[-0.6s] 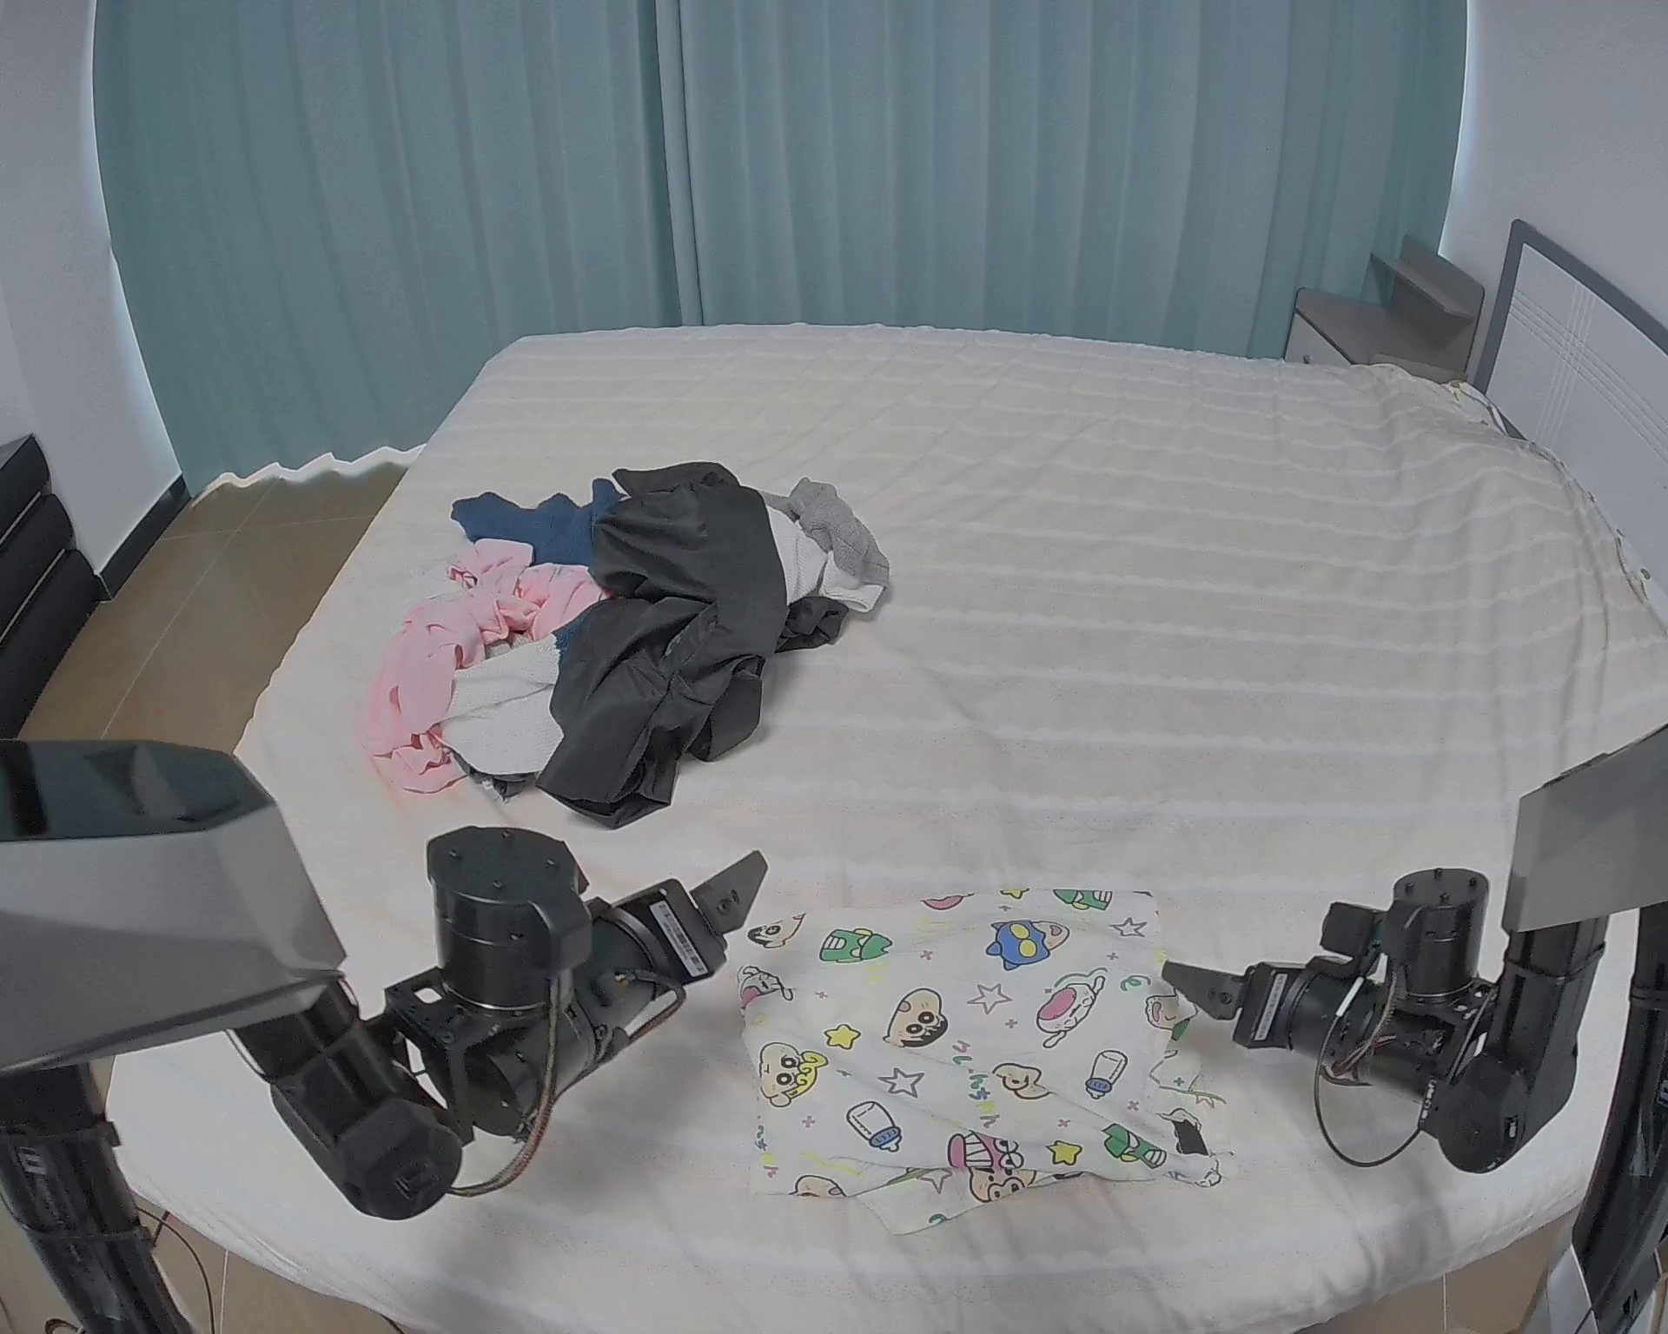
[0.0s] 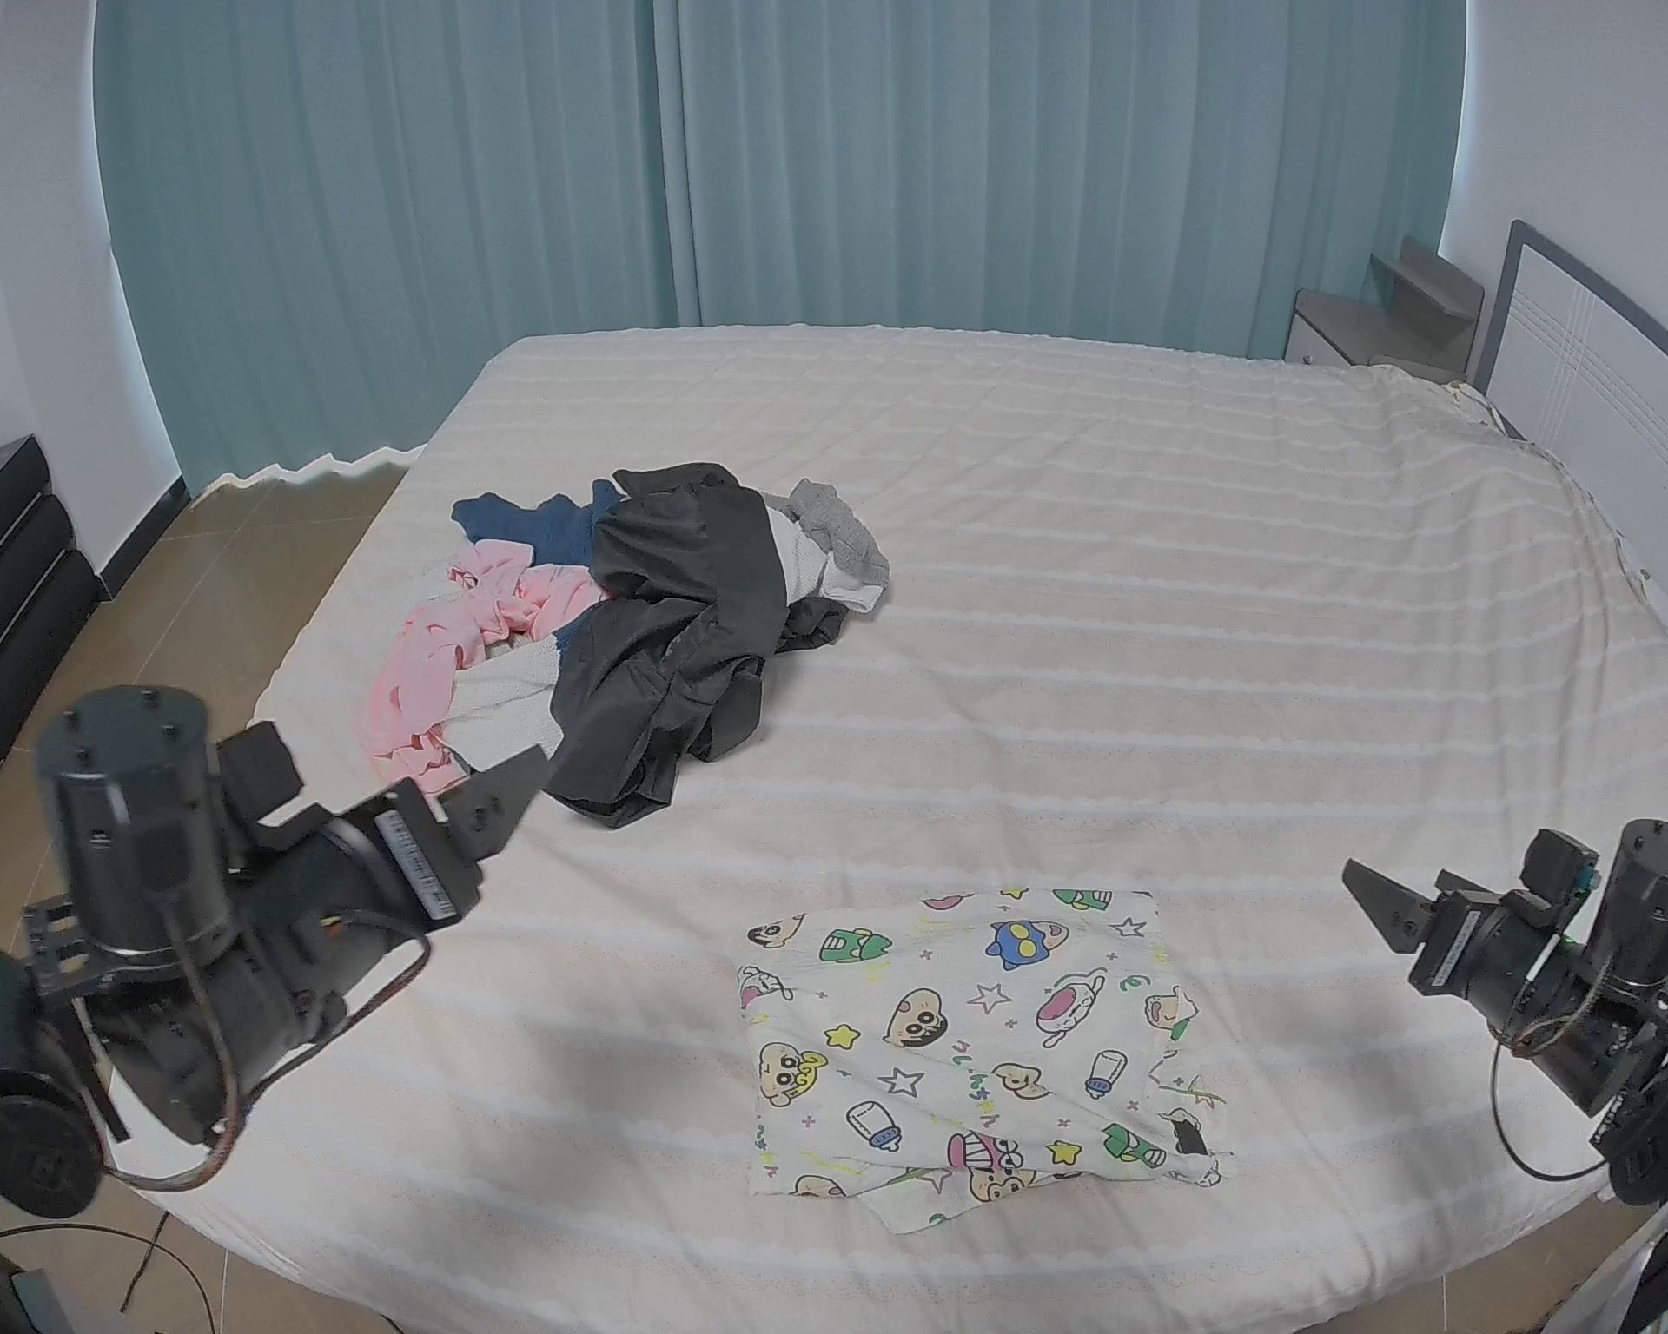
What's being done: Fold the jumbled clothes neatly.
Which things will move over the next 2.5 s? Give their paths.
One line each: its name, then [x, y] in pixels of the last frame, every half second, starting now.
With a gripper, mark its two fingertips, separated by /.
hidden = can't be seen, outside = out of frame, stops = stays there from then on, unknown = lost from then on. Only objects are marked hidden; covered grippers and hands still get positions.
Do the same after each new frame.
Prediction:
left gripper: [532, 753]/[542, 745] [156, 789]/[169, 789] outside [37, 1107]/[133, 1120] [55, 1107]/[164, 1146] [73, 1107]/[195, 1172]
right gripper: [1347, 862]/[1355, 870] [1491, 974]/[1582, 961] [1577, 1094]/[1663, 1045] [1535, 1162]/[1642, 1063] stops

